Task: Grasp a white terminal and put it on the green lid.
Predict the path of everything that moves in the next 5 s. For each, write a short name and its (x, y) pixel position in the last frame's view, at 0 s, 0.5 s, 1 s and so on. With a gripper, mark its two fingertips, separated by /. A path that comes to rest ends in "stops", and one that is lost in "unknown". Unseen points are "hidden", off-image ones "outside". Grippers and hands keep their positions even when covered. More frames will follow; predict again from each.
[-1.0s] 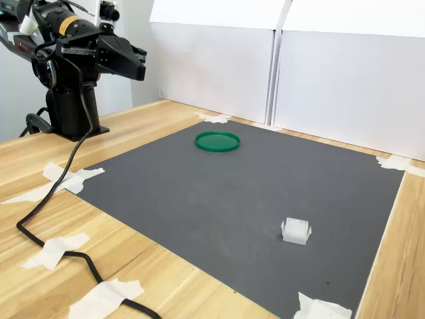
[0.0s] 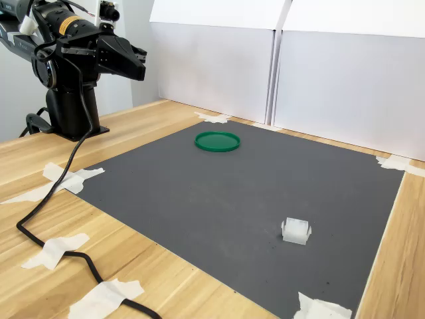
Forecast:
black robot gripper: (141, 74)/(144, 72) (141, 74)/(144, 72) (141, 74)/(144, 72) (144, 72)/(147, 70) (147, 69)/(150, 68) (163, 53)/(167, 51) (169, 64)/(173, 63) (181, 71)/(207, 70) (221, 126)/(240, 112) (261, 181)/(274, 155) (288, 230)/(297, 199)

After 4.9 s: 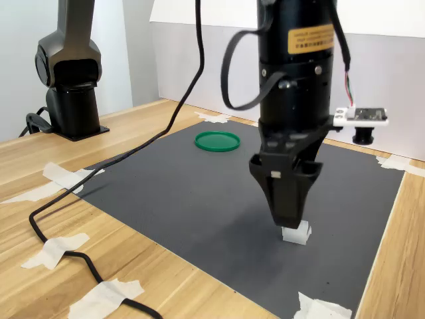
white plastic terminal: (296, 231) hidden hidden hidden hidden (317, 159) hidden hidden (214, 136) stops
black robot gripper: (287, 226)/(296, 195) (294, 247)/(300, 215) (295, 259)/(301, 223) (293, 250)/(297, 233) (303, 215)/(306, 204) (315, 173)/(317, 165) (258, 131)/(261, 127) (218, 125)/(221, 123) (215, 132)/(219, 128) (218, 123)/(222, 119) (206, 104)/(211, 100)

